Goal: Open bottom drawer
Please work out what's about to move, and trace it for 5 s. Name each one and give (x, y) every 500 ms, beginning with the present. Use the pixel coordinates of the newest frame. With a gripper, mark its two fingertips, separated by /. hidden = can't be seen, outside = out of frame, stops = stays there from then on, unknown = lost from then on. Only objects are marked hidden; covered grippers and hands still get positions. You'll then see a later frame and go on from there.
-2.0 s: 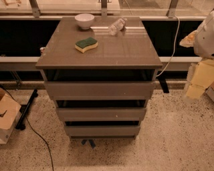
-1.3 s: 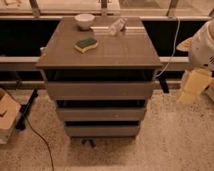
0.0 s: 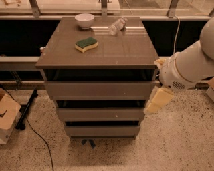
robot gripper with yellow fingers: (146, 112)/(155, 62) (133, 117)/(144, 72) (129, 119)/(140, 76) (126, 121)/(138, 80) (121, 127)/(136, 91) (118, 134)/(135, 103) (118, 137)/(134, 108) (114, 136)/(129, 111) (112, 137)/(127, 115) (110, 139)/(125, 119) (109, 140)/(124, 122)

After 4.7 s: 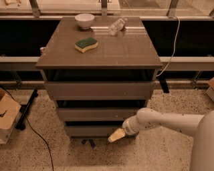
robot gripper with yellow fingers: (109, 140)/(124, 121) (109, 141)/(124, 123) (109, 140)/(124, 124) (110, 139)/(124, 126) (111, 138)/(124, 127) (111, 136)/(123, 126) (110, 134)/(122, 125) (110, 132)/(120, 124) (111, 131)/(119, 124) (114, 129)/(118, 125) (114, 131)/(118, 127)

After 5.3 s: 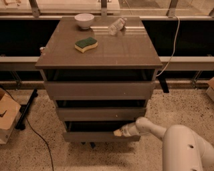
robot gripper with yellow fingers: (114, 133)/(118, 129) (108, 141)/(118, 132) (105, 142)/(118, 131) (105, 143)/(118, 130) (104, 143)/(117, 129) (104, 142)/(116, 128) (105, 139)/(115, 127) (107, 138)/(116, 128) (110, 136)/(117, 129) (112, 136)/(117, 130) (113, 139)/(118, 133)

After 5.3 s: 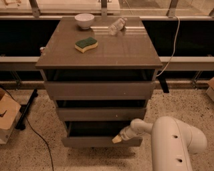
grey drawer: (102, 135) (102, 135) (102, 135) (102, 136) (102, 137) (102, 137) (102, 137) (102, 137) (102, 137) (102, 138) (101, 142)
robot gripper with yellow fingers: (113, 141)/(119, 134) (111, 144)/(119, 134) (110, 149)/(120, 135) (112, 150)/(121, 136) (114, 148)/(121, 138) (116, 148)/(121, 139) (115, 148)/(121, 139) (112, 153)/(119, 139) (111, 159)/(117, 140) (113, 161)/(117, 141) (116, 158)/(118, 148)

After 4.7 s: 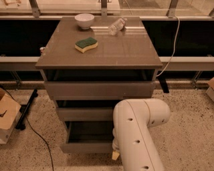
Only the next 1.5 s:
robot gripper with yellow fingers: (114, 159)/(117, 142) (116, 158)/(118, 148) stops

